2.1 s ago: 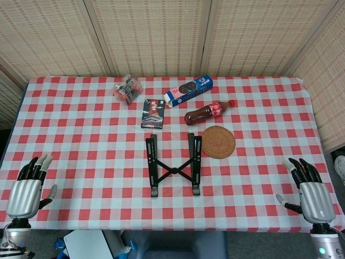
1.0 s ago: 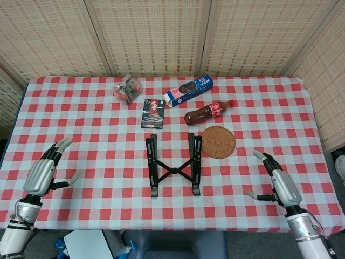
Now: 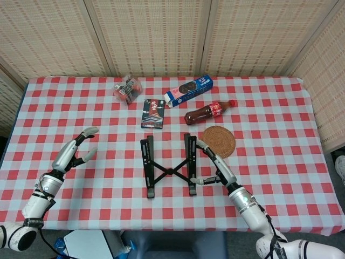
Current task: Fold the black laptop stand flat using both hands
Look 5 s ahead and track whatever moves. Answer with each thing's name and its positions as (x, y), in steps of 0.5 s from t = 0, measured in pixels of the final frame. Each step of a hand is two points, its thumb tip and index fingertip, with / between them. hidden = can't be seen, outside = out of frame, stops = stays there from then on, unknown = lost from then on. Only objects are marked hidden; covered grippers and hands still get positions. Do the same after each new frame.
black folding laptop stand: (169, 166) (159, 170) (155, 172) (154, 174) (153, 176) stops
left robot hand: (96, 148)/(98, 129) (100, 150)/(103, 133) (110, 152)/(114, 141) (122, 154)/(127, 150) (120, 173)/(129, 170) (122, 193)/(130, 186) (124, 194)/(130, 186) (125, 194)/(130, 185) (125, 195)/(129, 184) (126, 196)/(129, 182) (133, 200)/(135, 188)
right robot hand: (191, 180)/(197, 141) (189, 186)/(192, 147) (187, 188)/(187, 149) (177, 186)/(176, 148) (180, 207)/(170, 164) (180, 212)/(169, 169) (177, 218)/(168, 178) (179, 218)/(170, 179) (181, 215)/(173, 175) (188, 197)/(181, 152) (188, 197)/(183, 152)

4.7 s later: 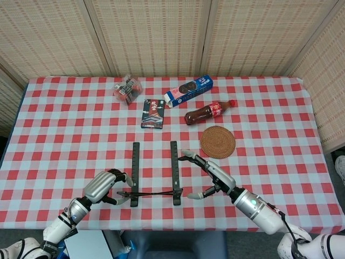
left robot hand: (129, 197)/(132, 185) (136, 201)/(136, 190) (137, 201)/(136, 191) (136, 200)/(134, 191) (135, 199)/(133, 190) (134, 198)/(132, 190) (133, 198)/(131, 189) (132, 197)/(130, 188) stops
right robot hand: (188, 196)/(182, 151) (189, 197)/(184, 153) (189, 197)/(185, 153) (190, 197)/(185, 154) (190, 197)/(185, 154) (191, 198)/(186, 155) (193, 197)/(187, 165) (190, 197)/(184, 178) (181, 197)/(178, 182) (177, 194)/(176, 181) (175, 192)/(174, 180)

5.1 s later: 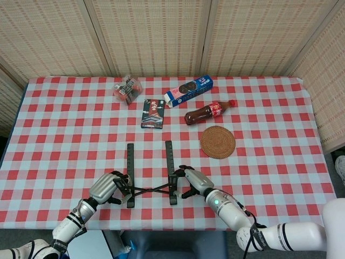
left robot hand: (131, 195)/(129, 187) (131, 195)/(129, 187) (133, 194)/(135, 181) (122, 188)/(123, 163) (114, 182)/(118, 154) (113, 168)/(124, 141) (119, 164)/(133, 140) (121, 164)/(136, 141) (122, 163)/(136, 141) stops
right robot hand: (175, 192)/(174, 180) (174, 194)/(174, 180) (173, 196)/(167, 173) (169, 184)/(167, 150) (171, 168)/(174, 132) (182, 181)/(166, 147) (184, 186)/(164, 160) (181, 185)/(163, 165) (178, 184)/(160, 165) (177, 183)/(155, 165) (177, 183)/(153, 165)

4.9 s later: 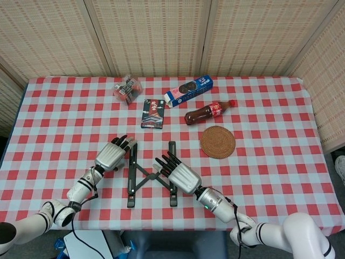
left robot hand: (124, 164)/(136, 141) (126, 166)/(139, 142) (129, 168)/(142, 143) (133, 169)/(146, 144) (133, 168)/(144, 143) (114, 163)/(122, 135) (105, 162)/(112, 133) (101, 162)/(108, 133) (100, 162)/(107, 133) stops
right robot hand: (177, 183)/(153, 165) (176, 183)/(152, 165) (174, 182)/(150, 164) (169, 182)/(145, 164) (165, 184)/(140, 167) (162, 186)/(138, 175) (161, 186)/(134, 180) (162, 186)/(132, 185) (163, 186)/(133, 186) (159, 186)/(134, 184) (156, 183)/(135, 177)

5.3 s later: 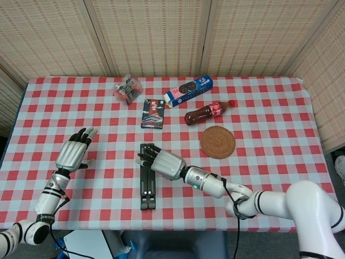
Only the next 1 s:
left robot hand: (94, 160)/(97, 130) (72, 168)/(69, 135) (57, 180)/(49, 148)
right robot hand: (160, 174)/(136, 161) (222, 160)/(210, 132) (271, 179)/(273, 147)

